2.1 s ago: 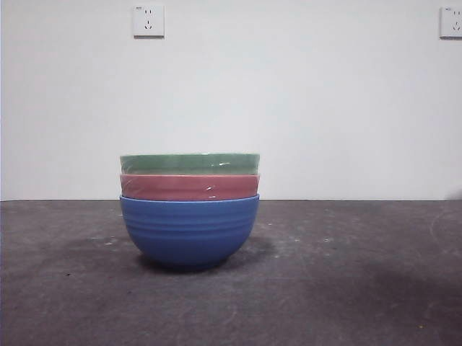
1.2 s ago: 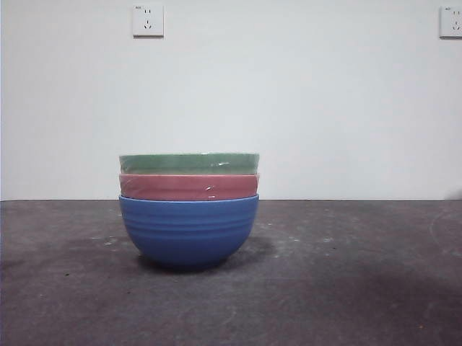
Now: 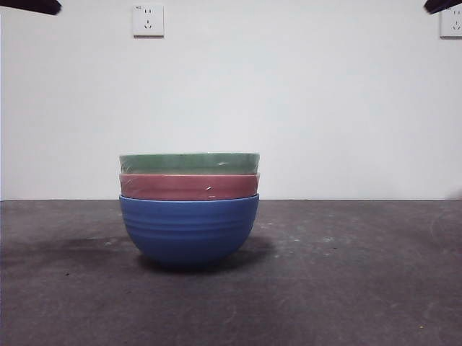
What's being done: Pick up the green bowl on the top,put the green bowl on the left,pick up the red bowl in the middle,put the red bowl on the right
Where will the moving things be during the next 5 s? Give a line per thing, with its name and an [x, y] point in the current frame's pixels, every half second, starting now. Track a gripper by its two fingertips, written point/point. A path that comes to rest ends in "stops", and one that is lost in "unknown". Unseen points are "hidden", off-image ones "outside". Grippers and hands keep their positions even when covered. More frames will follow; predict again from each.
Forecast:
green bowl: [190, 190] [190, 190] [190, 190] [187, 190] [183, 146] [67, 60] [36, 243] [32, 254] stops
left gripper: [59, 10]/[76, 0] [130, 62]/[155, 23] [184, 157]/[203, 151] [190, 165]/[194, 166] [195, 115]/[200, 117] [88, 16]/[93, 18] [64, 203]/[70, 207] [40, 203]/[78, 216] [53, 16]/[85, 0] outside outside
right gripper: [406, 0]/[427, 10] [382, 13]/[406, 43] [375, 17]/[398, 46] [375, 17]/[398, 46] [375, 17]/[398, 46] [375, 17]/[398, 46] [375, 17]/[398, 46] [357, 3]/[379, 32] [229, 42]/[255, 64] [140, 146]/[166, 152] [144, 199]/[155, 194]

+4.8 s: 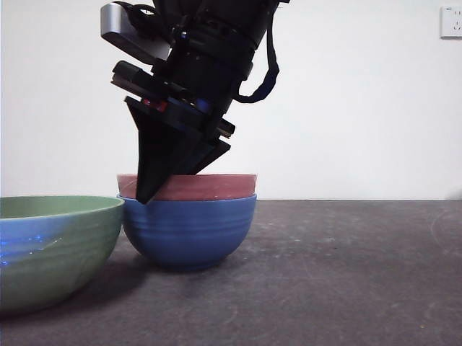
red bowl: [186, 210] [195, 193] [227, 115] [372, 123] [387, 216] [384, 235] stops
blue bowl: [186, 231] [189, 229] [193, 221] stops
right gripper: [142, 202]/[157, 196] [152, 180]/[158, 176] [185, 99]/[191, 94] [324, 115]/[330, 110] [332, 204]/[339, 198] outside outside outside outside outside outside

